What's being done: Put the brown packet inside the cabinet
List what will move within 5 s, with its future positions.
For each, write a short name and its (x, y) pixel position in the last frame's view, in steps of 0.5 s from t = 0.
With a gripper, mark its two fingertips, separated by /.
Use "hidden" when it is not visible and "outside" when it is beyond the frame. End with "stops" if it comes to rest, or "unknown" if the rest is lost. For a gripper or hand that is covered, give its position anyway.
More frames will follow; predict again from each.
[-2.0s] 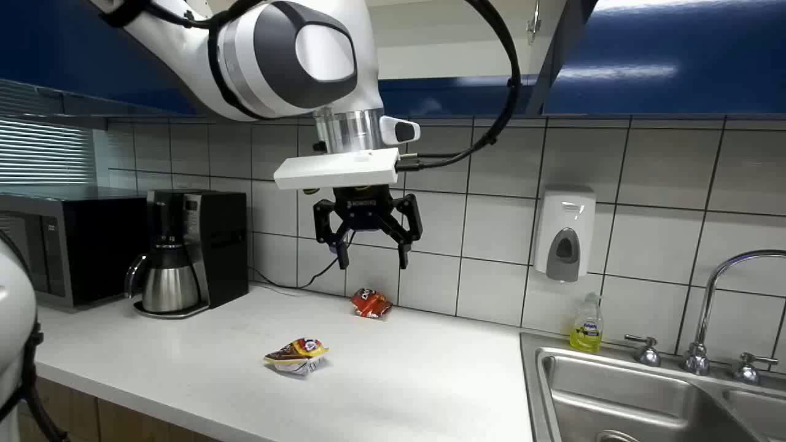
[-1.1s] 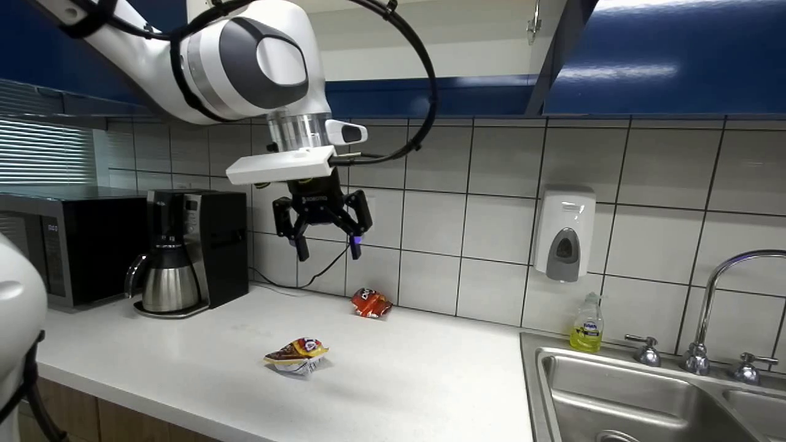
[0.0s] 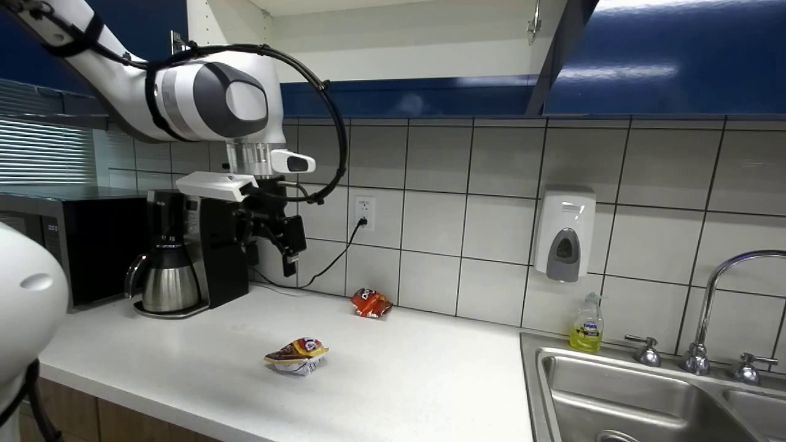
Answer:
gripper: (291, 274)/(255, 266) (294, 284)/(260, 277) (296, 284)/(262, 277) (305, 300)/(272, 291) (308, 317)/(276, 307) (307, 322)/(274, 313) (298, 331)/(267, 323) (298, 341)/(268, 332) (300, 344)/(274, 334) (301, 345)/(280, 333) (303, 348)/(283, 336)

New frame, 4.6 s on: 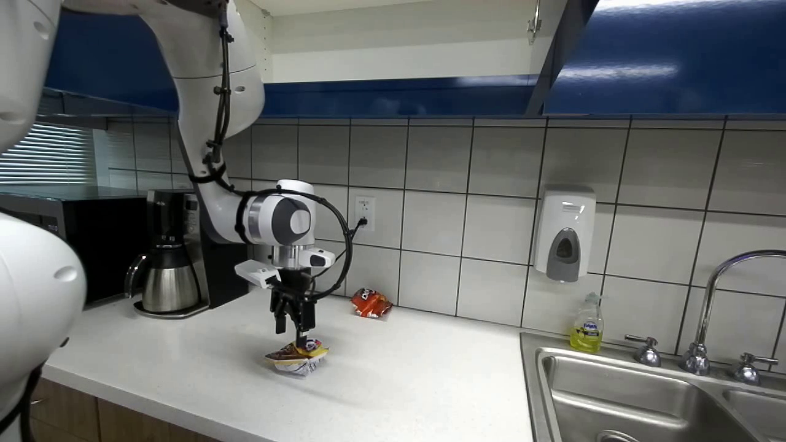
brown snack packet: (297, 356) (297, 356) (297, 356) (297, 356) (297, 355) (298, 352) (299, 341) (291, 328) (284, 299) (282, 243) (279, 187)
gripper: (302, 346)/(280, 334) (303, 349)/(284, 337) (306, 351)/(288, 338) (306, 352)/(290, 341) (299, 354)/(294, 350) (300, 344)/(300, 344) (301, 334)/(301, 334) (293, 322)/(292, 322) (285, 306)/(284, 306) (279, 262)/(278, 262) (278, 187)/(277, 187)

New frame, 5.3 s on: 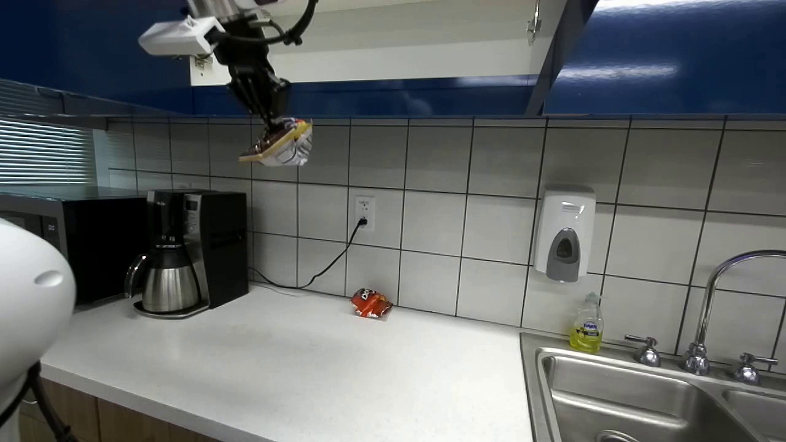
brown snack packet: (281, 144) (284, 60) (289, 7) (308, 8) (325, 20) (339, 47) (350, 69) (352, 75) stops
gripper: (280, 137)/(280, 137) (282, 52)/(282, 52) outside outside (327, 13)/(326, 13) (341, 47)/(341, 47) (346, 67)/(346, 67) (348, 73)/(347, 73) (357, 68)/(339, 69) (365, 50)/(333, 52) (352, 46)/(318, 48)

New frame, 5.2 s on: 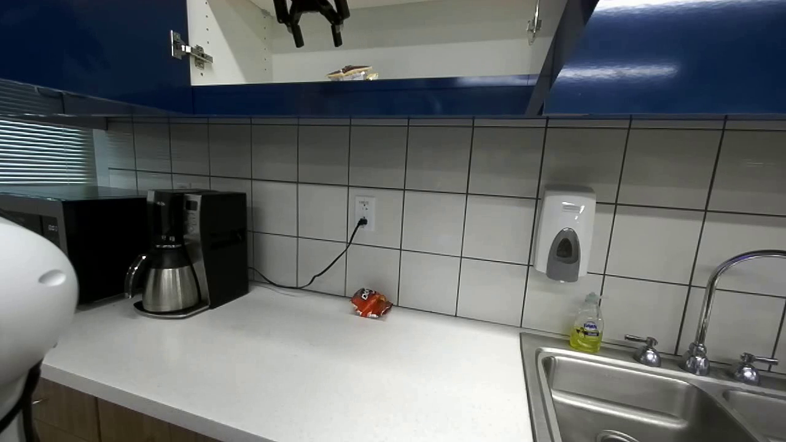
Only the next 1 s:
gripper: (339, 46)/(303, 47) (310, 54)/(269, 56) (292, 100)/(247, 101)

